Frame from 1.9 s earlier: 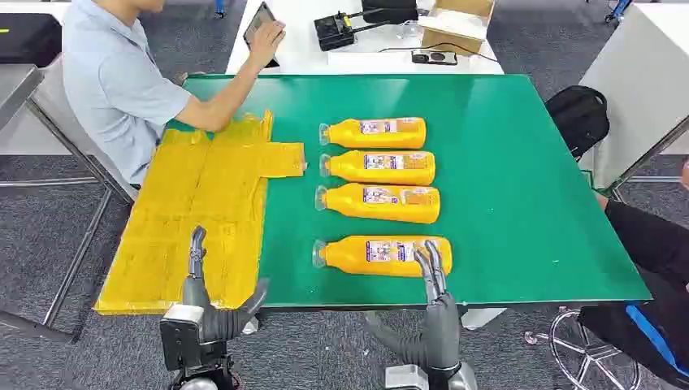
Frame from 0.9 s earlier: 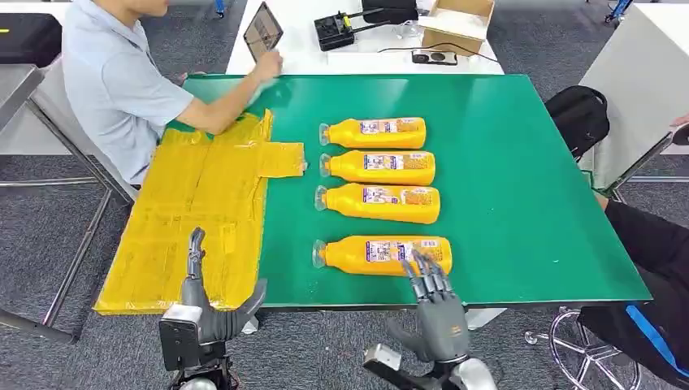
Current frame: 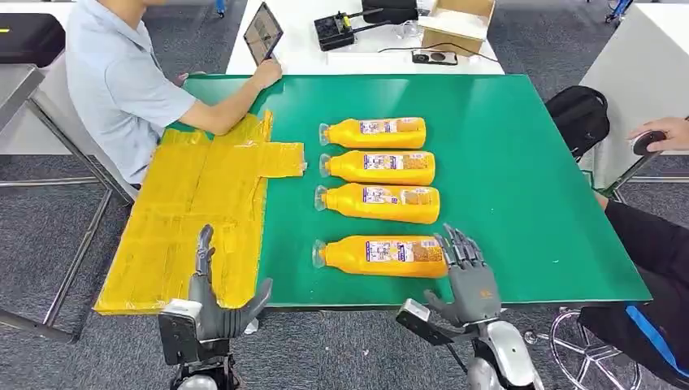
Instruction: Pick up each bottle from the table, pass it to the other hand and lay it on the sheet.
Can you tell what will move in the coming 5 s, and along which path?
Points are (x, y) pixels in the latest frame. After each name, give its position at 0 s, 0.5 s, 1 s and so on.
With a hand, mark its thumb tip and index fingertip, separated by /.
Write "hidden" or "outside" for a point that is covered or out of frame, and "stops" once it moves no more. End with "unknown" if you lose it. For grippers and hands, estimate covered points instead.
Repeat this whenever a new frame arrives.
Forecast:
orange detergent bottle: (383, 255) (383, 255) (383, 251) (381, 245) (375, 237) (362, 249) (349, 239) (325, 236) (261, 269) (233, 281) (228, 270)
left robot hand: (268, 280)/(209, 226) (267, 273)/(207, 222) (268, 272)/(209, 220) (270, 271)/(213, 219) (271, 271)/(215, 219) (266, 269)/(207, 218) (281, 292)/(237, 231) (298, 310)/(264, 244) (306, 301)/(274, 231) (298, 294)/(260, 217) (286, 284)/(246, 218)
right robot hand: (426, 292)/(436, 235) (409, 284)/(423, 226) (411, 274)/(421, 219) (412, 266)/(419, 214) (411, 263)/(409, 221) (401, 275)/(394, 233) (386, 271)/(389, 223) (364, 271)/(373, 218) (317, 298)/(309, 235) (293, 313)/(281, 247) (294, 322)/(287, 254)
right hand of person in black: (648, 148)/(629, 137) (637, 145)/(617, 135) (629, 154)/(613, 142) (623, 161)/(610, 149) (621, 166)/(607, 155) (647, 141)/(628, 149) (664, 181)/(650, 177) (680, 223)/(670, 208) (679, 250)/(671, 234) (675, 254)/(666, 236) (677, 239)/(669, 222)

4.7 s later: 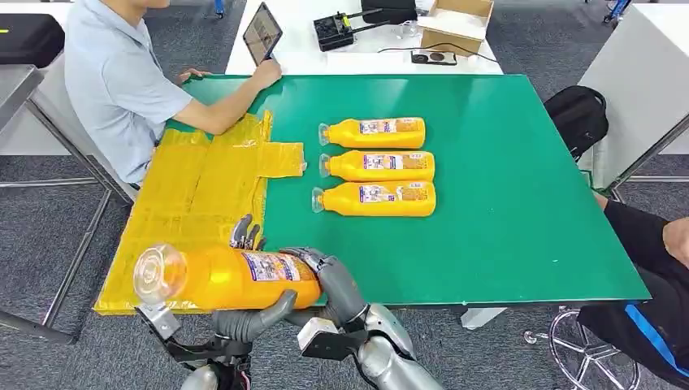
orange detergent bottle: (230, 278) (226, 265) (222, 251) (216, 236) (209, 217) (209, 214) (215, 222) (221, 224) (224, 226) (224, 226) (222, 216)
orange detergent bottle: (376, 199) (376, 199) (376, 199) (376, 199) (376, 199) (376, 199) (376, 199) (376, 199) (380, 210) (391, 238) (391, 241)
left robot hand: (292, 293)/(249, 217) (282, 278)/(244, 218) (272, 263)/(239, 220) (256, 247)/(229, 213) (232, 229)/(213, 194) (216, 233)/(209, 192) (221, 240)/(219, 191) (235, 231)/(229, 178) (226, 215)/(204, 160) (183, 186)/(128, 134) (153, 245)/(83, 194)
right robot hand: (289, 315)/(280, 250) (297, 327)/(292, 257) (306, 340)/(304, 264) (311, 343)/(321, 261) (312, 331)/(346, 243) (309, 320)/(356, 234) (306, 315)/(352, 233) (306, 312)/(351, 230) (310, 310)/(352, 231) (322, 310)/(357, 236) (388, 278)/(408, 215)
right hand of person in light blue shirt: (266, 62)/(274, 59) (266, 62)/(274, 59) (266, 62)/(274, 59) (266, 62)/(274, 59) (266, 62)/(274, 59) (266, 62)/(274, 59) (276, 69)/(286, 67) (294, 80)/(305, 80) (314, 122)/(325, 128) (336, 211)/(345, 227) (324, 205)/(326, 228)
right hand of person in black: (674, 252)/(664, 234) (679, 230)/(673, 213) (685, 207)/(681, 193) (687, 192)/(685, 179) (687, 187)/(684, 175) outside outside outside outside (676, 131)/(664, 127) (656, 140)/(634, 130)
left hand of person in black: outside outside outside outside outside (613, 266)/(581, 278) (632, 263)/(607, 274) (667, 255)/(653, 266) (687, 251)/(680, 261) outside outside

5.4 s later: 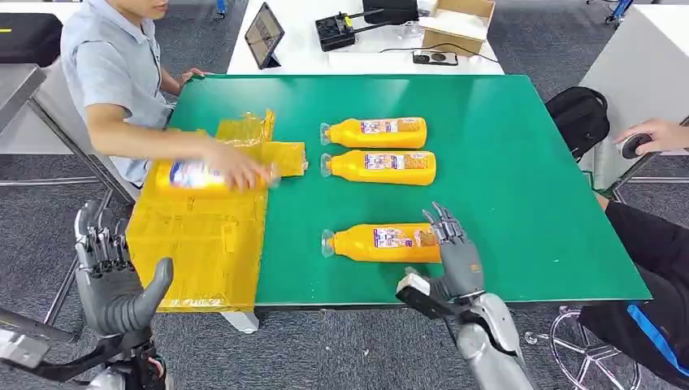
orange detergent bottle: (213, 176) (223, 119) stops
orange detergent bottle: (391, 241) (390, 239) (388, 237) (381, 227) (373, 227) (356, 230) (308, 254) (255, 272) (249, 265) (247, 260) (252, 250)
left robot hand: (167, 260)/(93, 203) (196, 253)/(119, 192) (201, 251)/(129, 186) (202, 253)/(134, 186) (209, 256)/(146, 191) (255, 281)/(206, 218) (290, 313)/(251, 241) (299, 306)/(275, 221) (295, 291)/(276, 220) (290, 286)/(271, 230) (287, 275)/(253, 231)
right robot hand: (407, 271)/(424, 211) (415, 262)/(424, 206) (412, 257)/(422, 208) (408, 250)/(416, 211) (403, 261)/(409, 217) (384, 270)/(396, 220) (350, 288)/(355, 229) (306, 305)/(305, 238) (294, 306)/(291, 238) (282, 313)/(293, 238) (286, 316)/(302, 232)
right hand of person in light blue shirt: (258, 165)/(269, 179) (258, 108)/(270, 120) (282, 142)/(290, 150) stops
right hand of person in black: (637, 150)/(617, 139) (631, 158)/(616, 144) (625, 164)/(613, 152) (634, 156)/(617, 152) (667, 134)/(647, 145) (683, 168)/(671, 161) (687, 220)/(681, 204) (687, 245)/(682, 231) (684, 259)/(676, 243) (679, 245)/(667, 236) (673, 223)/(657, 218)

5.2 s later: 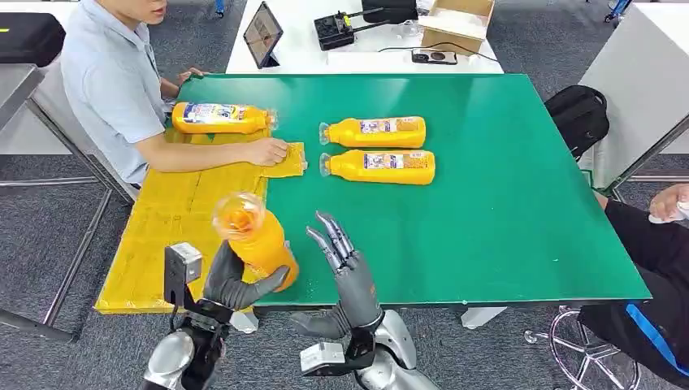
orange detergent bottle: (256, 243) (243, 241) (208, 187) (219, 204) (231, 221) (238, 232) (238, 232) (238, 232) (238, 232) (226, 182) (216, 145)
orange detergent bottle: (379, 167) (379, 167) (379, 167) (379, 167) (379, 167) (379, 167) (379, 167) (381, 194) (383, 227) (384, 240) (383, 237)
left robot hand: (286, 269)/(242, 229) (256, 266)/(225, 223) (213, 207)/(205, 163) (222, 226)/(222, 178) (231, 245)/(239, 194) (239, 242)/(247, 187) (246, 206)/(239, 145) (219, 222)/(183, 162) (183, 250)/(114, 194) (191, 259)/(116, 200) (218, 255)/(154, 190)
right robot hand: (292, 317)/(307, 228) (336, 302)/(346, 209) (324, 321)/(321, 217) (327, 316)/(322, 214) (330, 311)/(322, 212) (333, 307)/(325, 210) (337, 304)/(331, 208) (360, 296)/(363, 214) (388, 287)/(402, 221) (403, 278)/(418, 219) (403, 265)/(413, 208)
right hand of person in light blue shirt: (281, 141)/(290, 149) (281, 141)/(290, 149) (281, 141)/(290, 149) (281, 141)/(290, 149) (281, 141)/(290, 149) (292, 141)/(300, 151) (320, 140)/(324, 155) (309, 166)/(316, 186) (288, 199)/(299, 224) (264, 171)/(274, 192) (258, 141)/(265, 160)
right hand of person in black: (670, 212)/(652, 208) (687, 217)/(685, 204) (684, 213)/(673, 204) (683, 213)/(670, 204) (682, 213)/(668, 205) (683, 210)/(669, 203) (685, 203)/(676, 195) (675, 185)/(661, 175) (661, 164)/(642, 151) (647, 163)/(625, 148) (637, 173)/(617, 159)
left hand of person in black: outside (674, 297)/(638, 309) (621, 276)/(589, 288) (639, 269)/(605, 282) (658, 263)/(621, 277) (669, 259)/(631, 274) outside outside outside outside outside

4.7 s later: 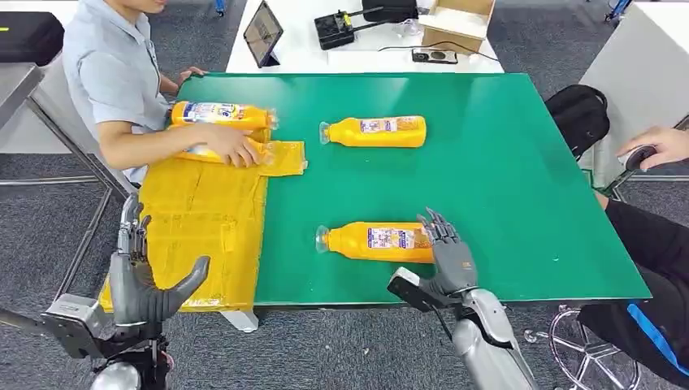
orange detergent bottle: (384, 240) (382, 235) (379, 231) (374, 221) (358, 221) (356, 219) (339, 215) (280, 246) (234, 264) (215, 266) (228, 245)
left robot hand: (206, 259)/(137, 196) (226, 252)/(165, 185) (228, 254)/(173, 190) (228, 255)/(173, 190) (228, 254)/(174, 187) (245, 274)/(203, 215) (295, 325)/(271, 243) (300, 305)/(275, 225) (296, 291)/(272, 212) (280, 289)/(250, 233) (284, 276)/(256, 224)
right robot hand: (405, 274)/(418, 215) (402, 260)/(410, 203) (398, 252)/(407, 200) (393, 245)/(397, 205) (385, 252)/(388, 210) (376, 260)/(385, 215) (363, 259)/(376, 209) (325, 289)/(325, 227) (294, 306)/(285, 237) (278, 307)/(268, 238) (289, 346)/(293, 254)
right hand of person in light blue shirt: (254, 143)/(263, 161) (261, 139)/(266, 159) (259, 172)/(270, 179) (259, 173)/(270, 180) (258, 175)/(269, 181) (261, 171)/(271, 178) (259, 171)/(270, 178) (259, 171)/(270, 178) (259, 171)/(270, 177) (259, 170)/(270, 177) (245, 154)/(255, 159)
right hand of person in black: (642, 167)/(619, 153) (634, 178)/(616, 163) (632, 180)/(616, 166) (635, 178)/(617, 169) (655, 152)/(631, 162) (675, 161)/(661, 154) (687, 195)/(686, 183) outside outside (687, 227)/(685, 213) outside

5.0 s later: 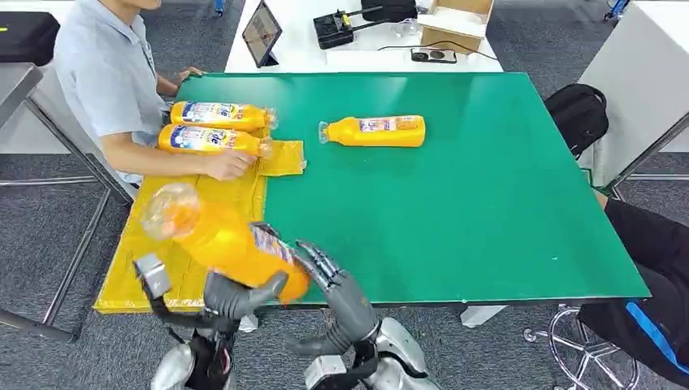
orange detergent bottle: (228, 245) (238, 219) (245, 199) (251, 195) (254, 213) (257, 232) (257, 232) (257, 232) (250, 230) (206, 186) (205, 167)
orange detergent bottle: (374, 133) (374, 133) (374, 133) (374, 133) (374, 133) (374, 133) (380, 133) (396, 214) (397, 239) stops
left robot hand: (284, 276)/(256, 224) (271, 249)/(215, 223) (258, 225)/(231, 187) (251, 218)/(245, 172) (254, 236)/(255, 187) (256, 255)/(265, 203) (270, 215)/(270, 153) (261, 182)/(246, 116) (207, 192)/(163, 148) (171, 250)/(105, 205) (185, 254)/(117, 200)
right robot hand: (289, 346)/(293, 254) (284, 371)/(276, 269) (275, 370)/(266, 267) (267, 366)/(259, 266) (262, 356)/(258, 264) (257, 347)/(256, 263) (256, 346)/(255, 264) (258, 344)/(257, 262) (296, 326)/(306, 254) (382, 286)/(407, 226) (401, 284)/(409, 221)
right hand of person in light blue shirt: (245, 154)/(255, 159) (217, 92)/(225, 94) (212, 75)/(220, 78) (213, 63)/(221, 65) (223, 56)/(231, 58) (233, 48)/(241, 52) (327, 107)/(334, 117) (345, 201)/(351, 215) (311, 218)/(318, 234) (258, 179)/(265, 196) (250, 157)/(259, 176)
right hand of person in black: outside outside outside outside outside outside outside outside (687, 154)/(685, 145) (673, 161)/(658, 148) (664, 165)/(644, 152)
left hand of person in black: outside outside outside (620, 267)/(587, 278) (636, 262)/(602, 274) (652, 256)/(617, 270) outside outside outside outside outside

